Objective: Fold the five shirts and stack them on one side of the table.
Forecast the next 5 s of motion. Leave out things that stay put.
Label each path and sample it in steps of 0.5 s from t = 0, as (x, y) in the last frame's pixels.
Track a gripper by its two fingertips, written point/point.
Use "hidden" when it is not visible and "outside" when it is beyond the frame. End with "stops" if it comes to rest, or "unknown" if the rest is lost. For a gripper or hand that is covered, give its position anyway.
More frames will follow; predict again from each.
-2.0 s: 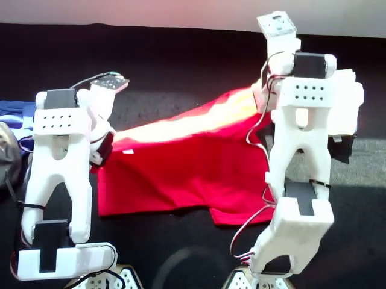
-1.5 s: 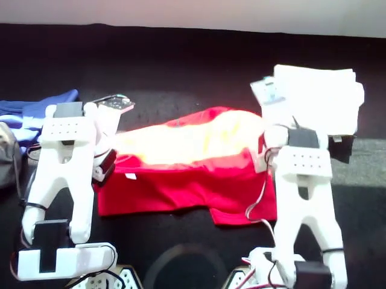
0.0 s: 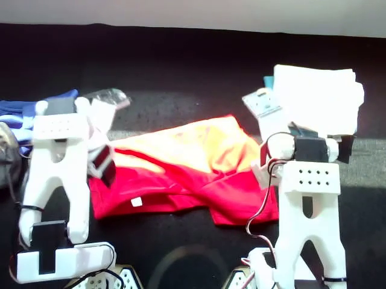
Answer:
red shirt: (193, 171) (190, 165) (186, 158) (184, 155) (184, 154) (183, 154) (182, 154) stops
left gripper: (96, 174)/(112, 182) (98, 162)/(114, 167) (100, 149)/(117, 151) (102, 145)/(119, 145) (104, 155)/(120, 153) (101, 163)/(115, 162) (98, 164)/(105, 164) stops
right gripper: (262, 185)/(274, 182) (249, 165)/(262, 161) (236, 144)/(250, 140) (229, 129)/(242, 124) (229, 121)/(241, 117) (225, 119)/(237, 116) (220, 183)/(232, 177) (212, 196)/(223, 189) (220, 188)/(226, 184) (221, 179)/(224, 177) (224, 189)/(228, 186)

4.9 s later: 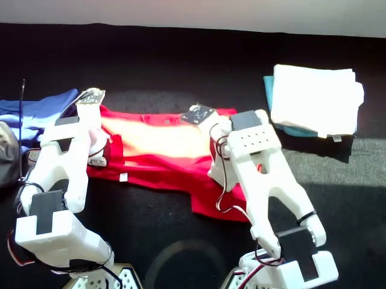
red shirt: (182, 156) (180, 157) (179, 157) (178, 157) (177, 157) (175, 153) (172, 148) (169, 144) stops
left gripper: (97, 163)/(103, 163) (96, 163)/(102, 163) (95, 163)/(101, 163) (93, 164)/(99, 164) (91, 165)/(97, 165) (91, 165)/(97, 165) (91, 165)/(97, 165) (91, 165)/(97, 165) (87, 164)/(93, 164) (83, 161)/(90, 161) (81, 155)/(88, 155)
right gripper: (224, 186)/(227, 184) (223, 201)/(229, 196) (222, 211)/(228, 206) (218, 214)/(224, 210) (214, 218)/(219, 214) (215, 192)/(219, 189) (216, 166)/(220, 164) (217, 140)/(220, 138) (213, 138)/(219, 134) (211, 137)/(219, 133) (218, 148)/(227, 143)

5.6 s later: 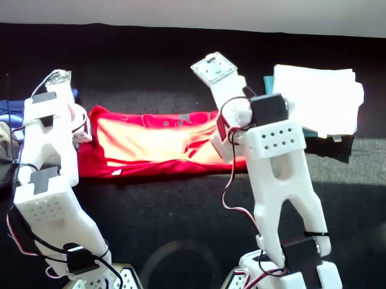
red shirt: (166, 144) (161, 145) (150, 149) (151, 150) (150, 150) (152, 150) (159, 150) (172, 150) (185, 151) (188, 150) (189, 148)
left gripper: (77, 148)/(86, 147) (77, 144)/(86, 143) (57, 144)/(66, 143) (69, 146)/(79, 144) (68, 148)/(83, 144) (75, 147)/(87, 144) (108, 144)/(112, 144) (164, 141)/(167, 142) (210, 146)/(213, 148) (220, 140)/(233, 144) (197, 123)/(213, 125)
right gripper: (227, 160)/(236, 155) (237, 186)/(246, 183) (250, 200)/(258, 198) (258, 201)/(266, 201) (258, 202)/(266, 201) (258, 203)/(266, 202) (260, 208)/(267, 208) (266, 217)/(272, 218) (268, 221)/(274, 222) stops

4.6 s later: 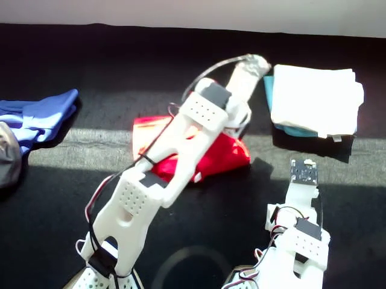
red shirt: (188, 150) (189, 148) (189, 148) (191, 149) (193, 149) (191, 148) (190, 148) (194, 148) (200, 149) (202, 154) (201, 159)
left gripper: (220, 138)/(236, 143) (191, 120)/(207, 121) (177, 134)/(185, 135) (214, 149)/(220, 151) (182, 127)/(192, 129) (141, 131)/(155, 131) (141, 131)/(151, 130) (160, 128)/(163, 129) (194, 140)/(197, 142) (219, 168)/(224, 170) (220, 166)/(225, 169)
right gripper: (268, 221)/(274, 222) (268, 221)/(274, 222) (268, 221)/(274, 222) (268, 221)/(274, 222) (268, 221)/(274, 222) (268, 221)/(274, 222) (268, 221)/(274, 222) (268, 221)/(274, 222) (268, 220)/(274, 221) (268, 219)/(274, 220) (269, 211)/(275, 212)

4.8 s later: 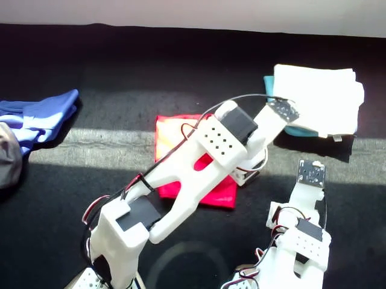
red shirt: (201, 159) (202, 160) (202, 160) (200, 158) (198, 156) (197, 155) (197, 155) (198, 154) (199, 151) stops
left gripper: (231, 176)/(237, 180) (202, 150)/(207, 153) (176, 135)/(181, 137) (167, 134)/(171, 135) (160, 132)/(164, 133) (158, 131)/(162, 132) stops
right gripper: (268, 219)/(274, 220) (269, 199)/(277, 200) (256, 172)/(267, 170) (226, 155)/(239, 151) (238, 144)/(249, 141) (227, 143)/(236, 141) (223, 143)/(229, 141) (222, 133)/(227, 132) (226, 128)/(231, 126) (224, 128)/(232, 126) (215, 134)/(227, 131)

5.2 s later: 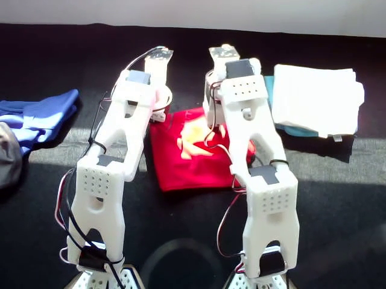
red shirt: (200, 149) (200, 149) (201, 145) (203, 142) stops
left gripper: (157, 129)/(161, 131) (157, 129)/(161, 131) (154, 120)/(159, 122) (154, 123)/(160, 125) (153, 125)/(159, 126) (151, 126)/(157, 127) (156, 126)/(161, 128) (164, 126)/(169, 128) (153, 125)/(158, 126) (138, 123)/(142, 124) (122, 121)/(127, 122)
right gripper: (215, 136)/(224, 134) (218, 128)/(221, 127) (223, 116)/(226, 114) (227, 114)/(230, 113) (230, 114)/(235, 112) (232, 113)/(239, 112) (231, 125)/(238, 123) (228, 144)/(233, 142) (225, 145)/(230, 143) (222, 141)/(227, 139) (219, 137)/(224, 136)

